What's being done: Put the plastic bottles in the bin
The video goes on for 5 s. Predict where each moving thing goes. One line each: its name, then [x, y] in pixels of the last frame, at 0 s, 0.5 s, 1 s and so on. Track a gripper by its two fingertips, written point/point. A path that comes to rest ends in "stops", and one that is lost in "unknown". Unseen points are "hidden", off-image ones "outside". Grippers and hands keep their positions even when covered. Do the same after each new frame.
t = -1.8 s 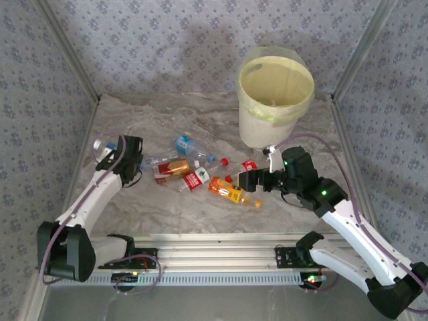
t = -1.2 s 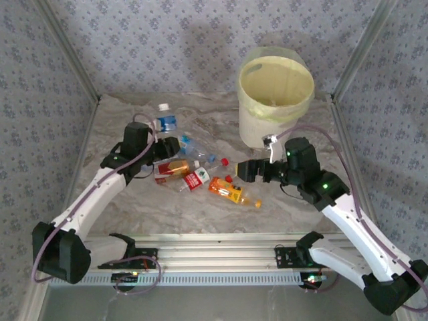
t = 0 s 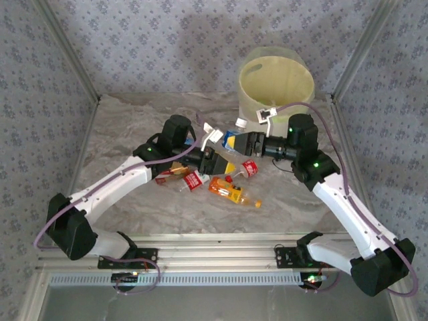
water bottle with blue label and white cap: [229, 144] [235, 141] [260, 128] [277, 105] [282, 78] [276, 81] [270, 86] [272, 89] [274, 93] [277, 96] [277, 96]
robot's left gripper: [230, 165]/[233, 168] [230, 157]/[237, 165] [221, 147]/[231, 163] [218, 149]/[228, 169] [220, 150]/[229, 171] [217, 146]/[228, 167] [215, 145]/[227, 167] [214, 145]/[226, 167] [214, 145]/[225, 167] [205, 144]/[220, 164] [161, 144]/[186, 153]
robot's right gripper: [228, 140]/[236, 140] [234, 139]/[241, 139] [256, 128]/[267, 128] [273, 102]/[287, 105] [280, 68]/[294, 72] [268, 73]/[280, 77] [261, 81]/[273, 85] [256, 85]/[272, 90] [259, 81]/[278, 87] [262, 107]/[283, 109] [259, 144]/[279, 144]

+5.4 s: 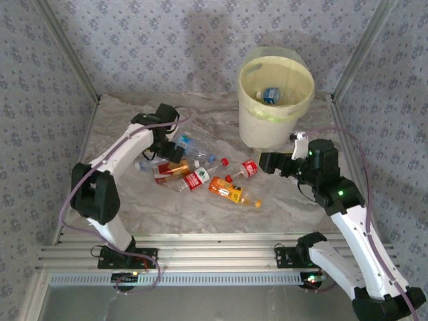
clear bottle with pale lilac label: [158, 161] [158, 161] [158, 161] [156, 163] [156, 165] [156, 167] [164, 155] [194, 138] [233, 139] [238, 146] [239, 148]
tea bottle with red and gold label: [175, 170] [175, 170] [175, 170] [175, 172] [176, 174] [177, 177] stops
robot's left gripper: [152, 150]/[174, 158] [149, 152]/[170, 158] [151, 155]/[172, 161] [148, 158]/[167, 161] [146, 164]/[164, 165] [146, 177]/[163, 177] [151, 166]/[165, 167] [190, 145]/[199, 144] [233, 150]/[236, 150] [238, 158]/[241, 157] [239, 159]/[241, 159]
robot's right gripper: [261, 156]/[280, 155] [261, 160]/[281, 160] [261, 160]/[281, 160] [255, 166]/[272, 163] [251, 171]/[265, 166] [251, 171]/[265, 167] [251, 170]/[266, 166] [248, 160]/[260, 159] [237, 150]/[249, 149] [235, 138]/[249, 137] [238, 133]/[247, 133]

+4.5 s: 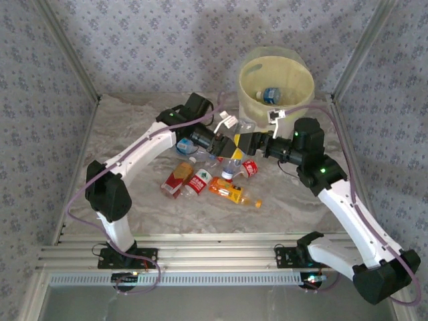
clear bottle with pale lilac label: [238, 146] [239, 148] [239, 148] [240, 152] [249, 153] [270, 117] [283, 86] [274, 81] [269, 91] [267, 95] [265, 98]
robot's left gripper: [239, 158]/[241, 158] [239, 159]/[241, 159] [238, 159]/[241, 160] [238, 155]/[240, 158] [227, 153]/[234, 165] [217, 150]/[228, 172] [218, 147]/[230, 173] [216, 144]/[228, 171] [214, 147]/[228, 171] [213, 143]/[228, 166] [209, 141]/[224, 163]
robot's right gripper: [235, 137]/[249, 136] [238, 133]/[247, 133] [239, 133]/[246, 132] [242, 138]/[249, 137] [256, 138]/[264, 139] [279, 108]/[292, 108] [283, 65]/[299, 65] [271, 59]/[285, 58] [257, 77]/[273, 80] [260, 74]/[280, 77] [253, 118]/[275, 116]

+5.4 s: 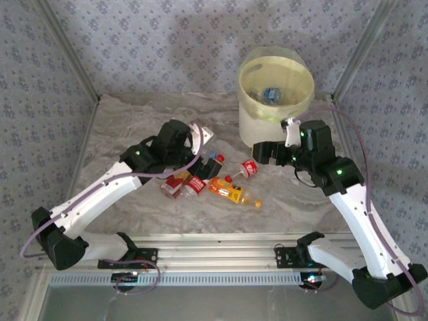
orange juice bottle: [233, 193] [233, 193] [233, 193] [233, 194] [235, 198] [237, 201] [242, 194] [245, 187] [249, 180] [253, 173] [267, 150]
robot's left gripper: [200, 148]/[219, 165] [205, 171]/[221, 188] [220, 178]/[226, 200] [223, 181]/[227, 201] [217, 195]/[221, 212] [218, 203]/[222, 214] [224, 205]/[231, 214] [234, 195]/[240, 202] [242, 191]/[248, 198] [244, 190]/[250, 197] [248, 173]/[258, 187]
robot's right gripper: [255, 148]/[278, 147] [267, 168]/[290, 175] [264, 179]/[285, 186] [263, 180]/[284, 187] [262, 183]/[283, 191] [261, 186]/[281, 194] [264, 179]/[282, 188] [260, 167]/[275, 174] [255, 163]/[268, 168] [255, 162]/[263, 166] [261, 150]/[270, 152]

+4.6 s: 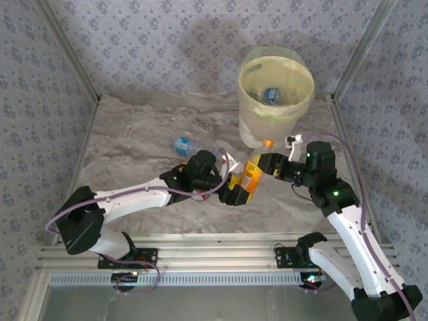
orange juice bottle: [253, 171] [271, 145] [287, 112] [296, 89] [296, 91] [296, 92] stops
robot's left gripper: [245, 186]/[253, 196] [243, 164]/[253, 179] [222, 138]/[233, 153] [213, 138]/[226, 148] [211, 138]/[225, 149] [212, 138]/[226, 149] [212, 141]/[226, 152] [211, 143]/[226, 155] [214, 151]/[229, 165] [228, 158]/[243, 172] [239, 164]/[253, 180]
robot's right gripper: [256, 159]/[264, 162] [269, 140]/[279, 142] [291, 101]/[305, 103] [298, 60]/[313, 64] [290, 67]/[303, 70] [292, 80]/[307, 84] [293, 77]/[312, 81] [296, 72]/[320, 78] [282, 120]/[306, 126] [277, 161]/[299, 167] [281, 166]/[303, 174]

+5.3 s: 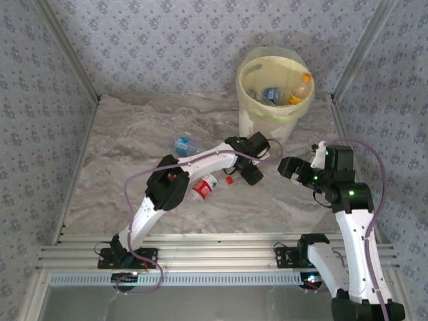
cola bottle with red label: [250, 169] [253, 169] [257, 170] [262, 173] [264, 172] [264, 169] [266, 164] [276, 130] [292, 94] [286, 88] [281, 82]
robot's left gripper: [241, 164]/[254, 178] [243, 169]/[251, 178] [246, 172]/[254, 178] [251, 178]/[259, 184] [253, 179]/[262, 186] [254, 179]/[263, 186] [254, 174]/[268, 186] [240, 137]/[257, 151] [227, 134]/[242, 155] [223, 151]/[237, 170] [220, 150]/[235, 168]
robot's right gripper: [282, 165]/[303, 174] [284, 165]/[306, 175] [284, 156]/[299, 170] [279, 146]/[293, 159] [279, 145]/[292, 158] [280, 147]/[291, 156] [282, 137]/[291, 146] [297, 100]/[308, 108] [317, 57]/[332, 65] [311, 33]/[327, 39] [288, 47]/[304, 50]

